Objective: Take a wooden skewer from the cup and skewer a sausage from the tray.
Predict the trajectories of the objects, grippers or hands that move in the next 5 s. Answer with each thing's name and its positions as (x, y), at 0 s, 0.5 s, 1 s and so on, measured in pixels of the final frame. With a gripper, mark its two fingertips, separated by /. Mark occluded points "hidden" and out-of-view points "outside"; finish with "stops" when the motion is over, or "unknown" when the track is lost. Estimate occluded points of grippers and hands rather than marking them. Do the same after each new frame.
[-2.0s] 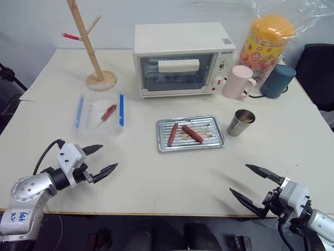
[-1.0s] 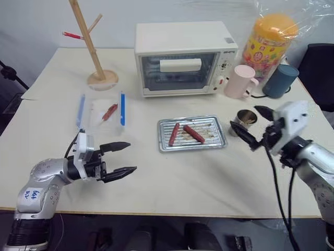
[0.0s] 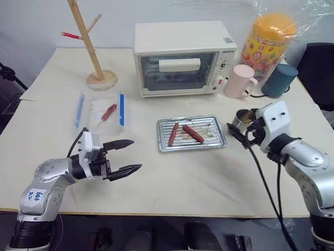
wooden skewer: (242, 124) (242, 124) (242, 124) (241, 124) (241, 123) (239, 122) (238, 120) (248, 104) (225, 86) (208, 96) (206, 97)
left gripper: (135, 142)/(142, 165) (137, 141)/(145, 164) (137, 140)/(145, 164) (138, 140)/(145, 164) (138, 140)/(146, 164) (138, 140)/(146, 164) (138, 140)/(147, 164) (144, 134)/(153, 158) (169, 109)/(179, 133) (190, 101)/(199, 122) (196, 105)/(198, 111)
right gripper: (226, 123)/(250, 109) (245, 129)/(257, 120) (245, 126)/(253, 120) (246, 124)/(249, 121) (245, 122)/(246, 120) (242, 119)/(243, 116) (239, 116)/(240, 113) (258, 90)/(260, 87) (242, 71)/(244, 69) (226, 80)/(227, 78) (222, 84)/(224, 81)

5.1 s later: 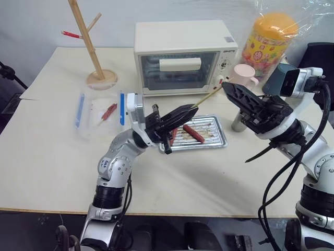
wooden skewer: (206, 97) (171, 114) (122, 151) (122, 145) (124, 145) (125, 145) (126, 144) (130, 146) (144, 154) (153, 156) (153, 156)
red sausage: (193, 134) (193, 134) (193, 134) (193, 134) (193, 134) (191, 133) (190, 133) (192, 134) (200, 142) (199, 150) (198, 151)
left gripper: (197, 106)/(198, 108) (167, 117)/(168, 120) (122, 151)/(123, 153) (123, 145)/(124, 147) (125, 145)/(126, 147) (126, 145)/(127, 147) (126, 145)/(127, 147) (130, 147)/(131, 149) (142, 153)/(143, 156) (152, 155)/(152, 159) (152, 155)/(153, 159)
right gripper: (221, 85)/(223, 82) (232, 129)/(238, 119) (238, 166)/(249, 146) (196, 141)/(208, 125) (181, 138)/(194, 125) (181, 135)/(189, 127) (182, 134)/(187, 127) (185, 136)/(188, 130) (192, 147)/(192, 140) (190, 155)/(189, 147) (189, 156)/(188, 148)

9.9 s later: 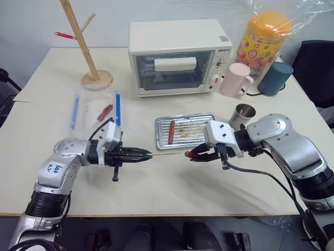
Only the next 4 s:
wooden skewer: (154, 154) (158, 154) (159, 154) (160, 155) (163, 157) (168, 158) (165, 151) (126, 126) (88, 101)
red sausage: (198, 157) (198, 157) (198, 157) (198, 158) (198, 159) (198, 158) (190, 149) (142, 115) (93, 81)
left gripper: (152, 153)/(152, 156) (156, 152)/(156, 156) (158, 153)/(158, 156) (159, 154)/(159, 157) (162, 155)/(162, 159) (166, 156)/(166, 159) (163, 151)/(164, 154) (124, 130)/(126, 132) (86, 109)/(88, 110)
right gripper: (190, 160)/(190, 152) (190, 161)/(190, 152) (190, 161)/(190, 152) (190, 161)/(190, 153) (189, 163)/(189, 154) (188, 162)/(187, 154) (187, 160)/(188, 151) (201, 154)/(210, 135) (214, 148)/(232, 120)

